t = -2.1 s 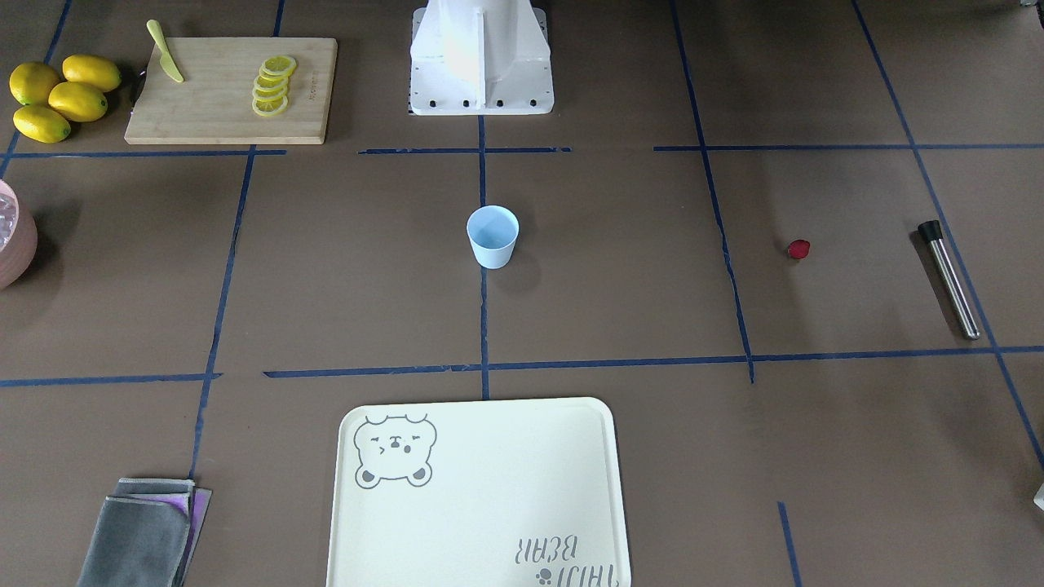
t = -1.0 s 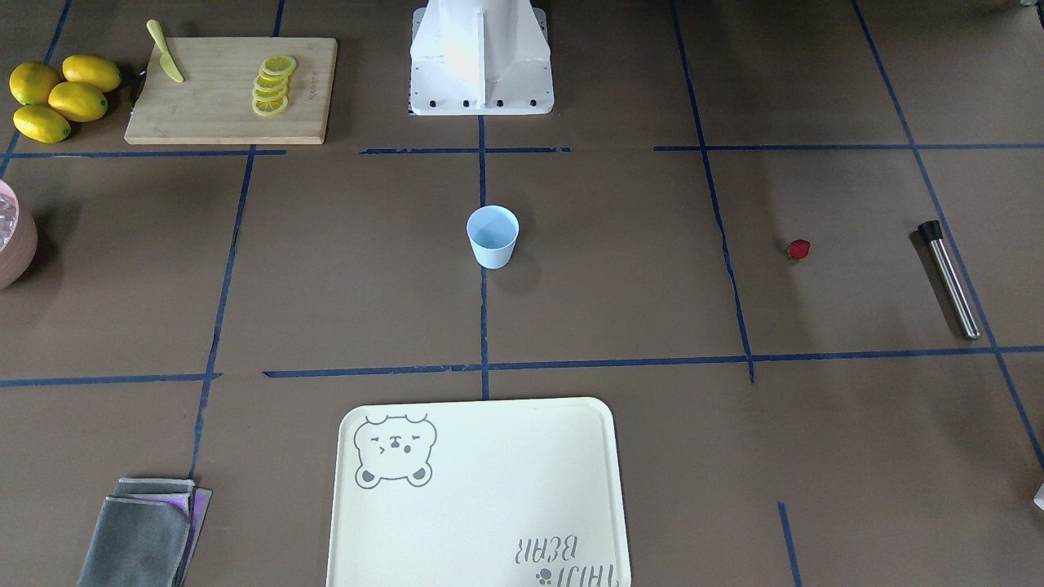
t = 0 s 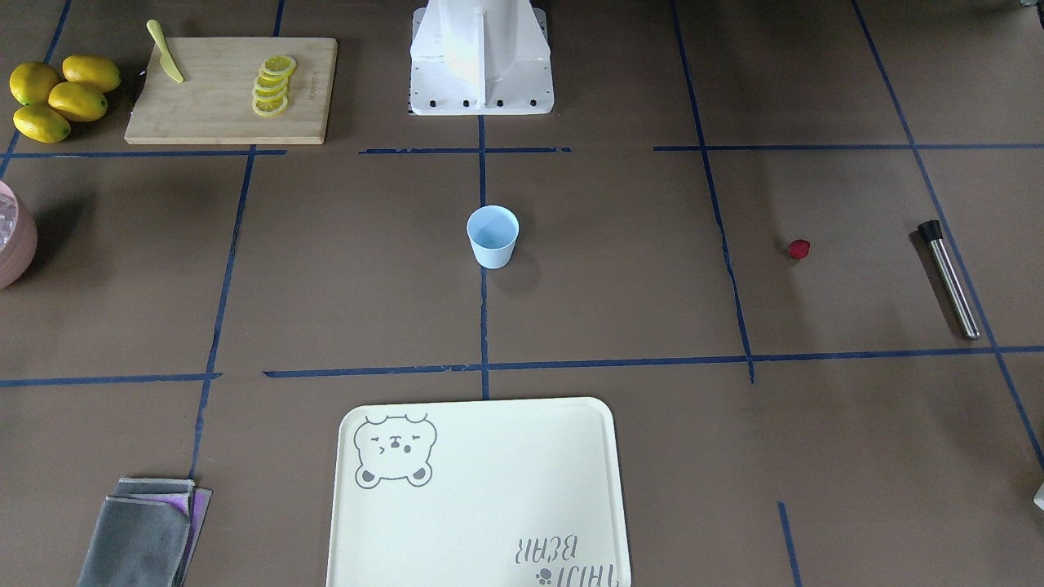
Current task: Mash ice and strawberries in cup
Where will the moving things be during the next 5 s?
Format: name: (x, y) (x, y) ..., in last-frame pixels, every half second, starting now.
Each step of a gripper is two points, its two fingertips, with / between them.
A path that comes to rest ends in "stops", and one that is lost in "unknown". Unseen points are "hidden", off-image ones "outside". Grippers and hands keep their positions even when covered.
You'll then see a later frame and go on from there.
clear ice cube: hidden hidden hidden hidden hidden hidden hidden (5, 287) (121, 269) (276, 246) (430, 223)
robot's right gripper: outside outside outside outside outside outside outside outside (172, 273)/(148, 280) (358, 240)/(336, 245) (479, 220)/(459, 222)

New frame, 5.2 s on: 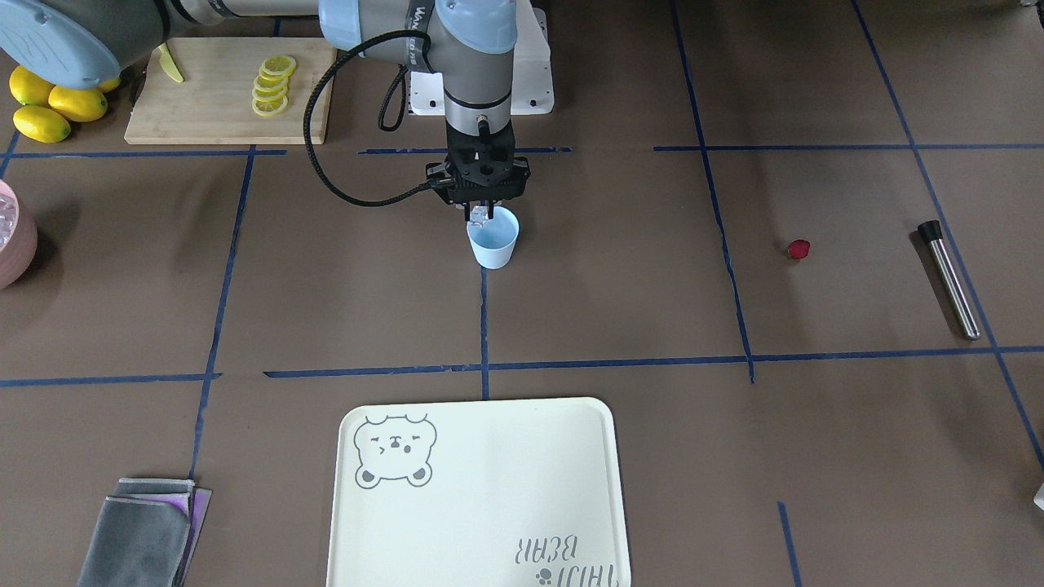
robot's right gripper: (487, 217)/(468, 219) (493, 214)/(474, 216) (503, 216)/(475, 219) (505, 222)/(445, 229) (334, 248)/(266, 266) (124, 242)/(50, 269) (4, 210)/outside outside outside outside outside

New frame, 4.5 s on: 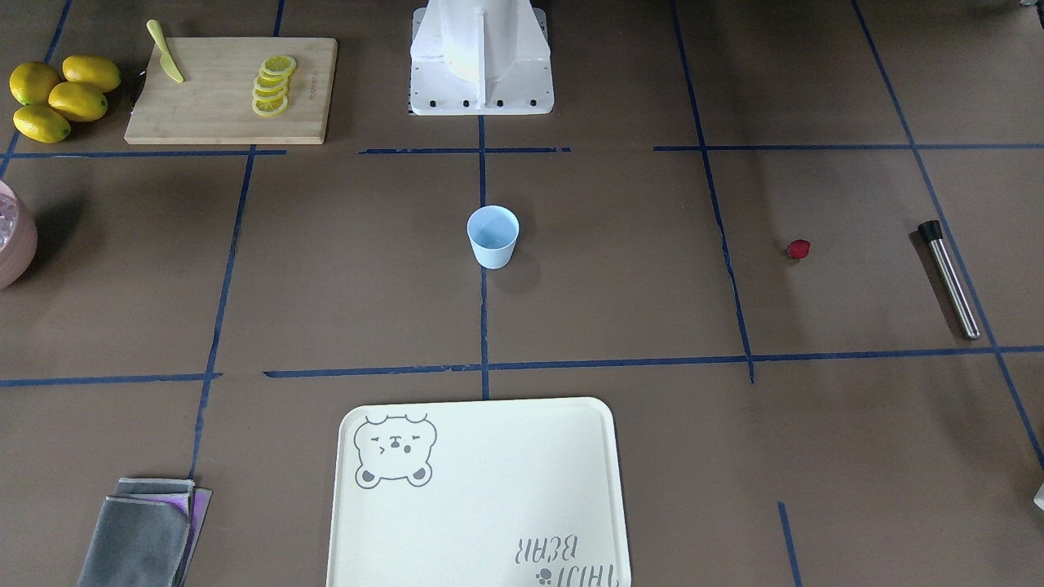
clear ice cube: hidden hidden hidden hidden hidden hidden (349, 225) (407, 219) (486, 213) (488, 224) (490, 236)
robot's right gripper: outside outside outside outside outside (58, 245)/(42, 250) (292, 242)/(276, 247) (431, 214)/(416, 218) (497, 213)/(483, 215) (506, 219)/(490, 221) (515, 221)/(463, 229)

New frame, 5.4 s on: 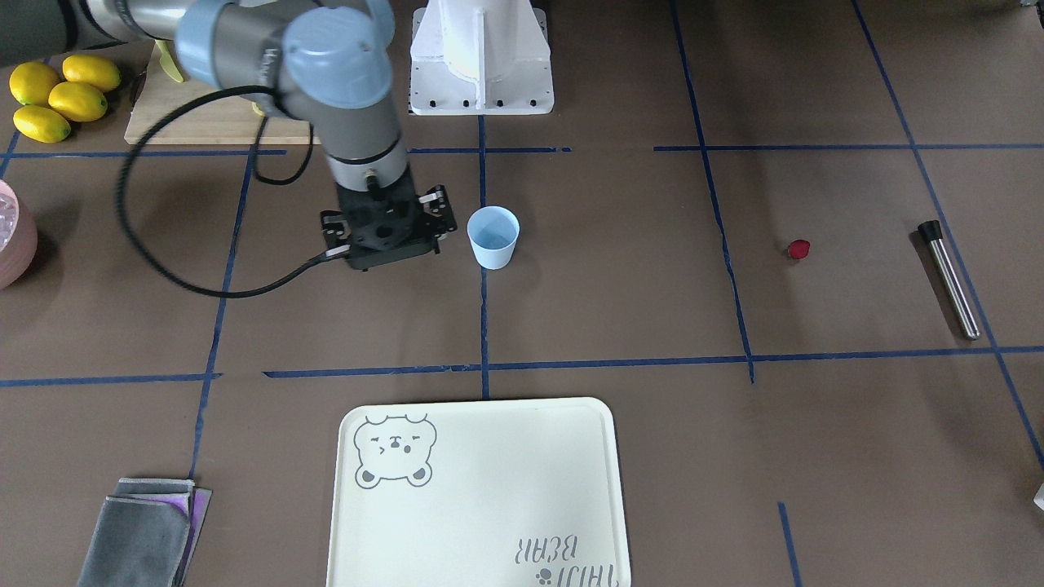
robot's right gripper: (432, 251)/(367, 267) (200, 277)/(125, 306) (7, 249)/outside outside outside outside outside outside outside outside (199, 241)/(180, 245)

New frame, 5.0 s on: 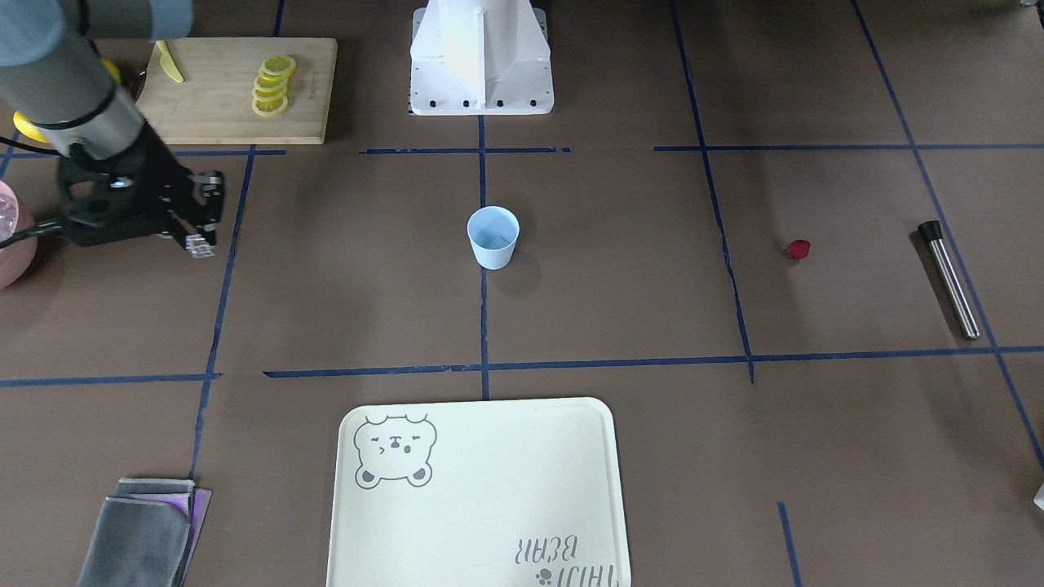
clear ice cube: (199, 246) (315, 234) (432, 223) (495, 226) (499, 238) stops
robot's left gripper: outside outside outside outside outside outside outside outside outside (1016, 252)/(954, 232) (895, 253)/(838, 245)
robot's right gripper: (206, 241)/(187, 245) (414, 242)/(397, 243) (495, 221)/(479, 221) (500, 217)/(483, 217) (524, 213)/(467, 216) (453, 264)/(387, 269) (211, 329)/(134, 345) outside outside outside outside

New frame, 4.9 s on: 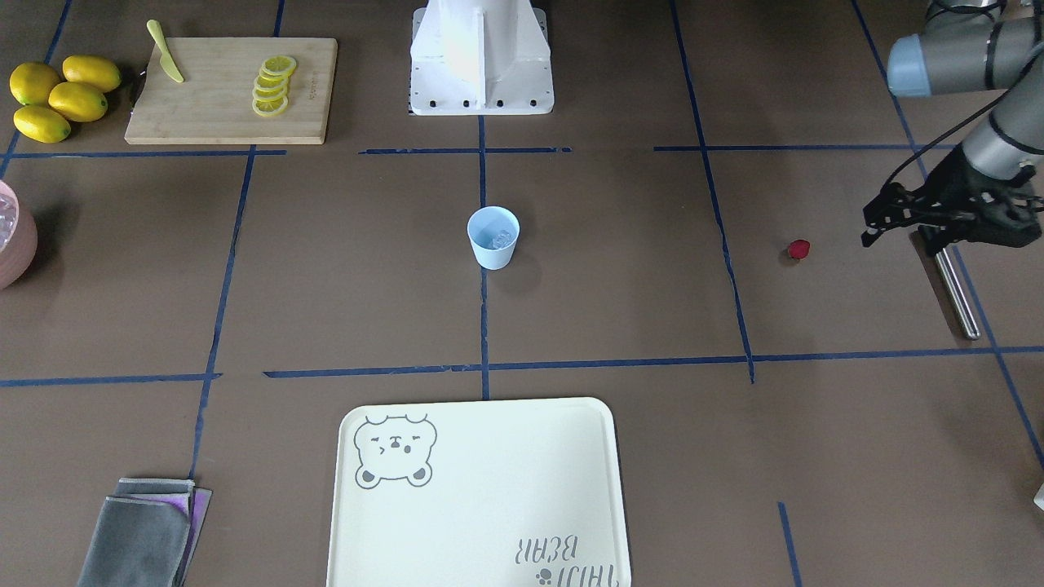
red strawberry: (798, 249) (798, 249) (798, 249) (789, 239) (770, 217) (751, 195) (699, 184) (601, 188) (523, 206) (494, 226) (488, 246)
robot's left gripper: (927, 253)/(867, 243) (845, 249)/(790, 243) (831, 249)/(779, 244) (825, 251)/(779, 246) (803, 247)/(786, 245) (777, 207)/(758, 205) (712, 177)/(692, 175) (611, 183)/(591, 183) (526, 206)/(506, 207) (506, 215)/(483, 216) (527, 214)/(470, 217)

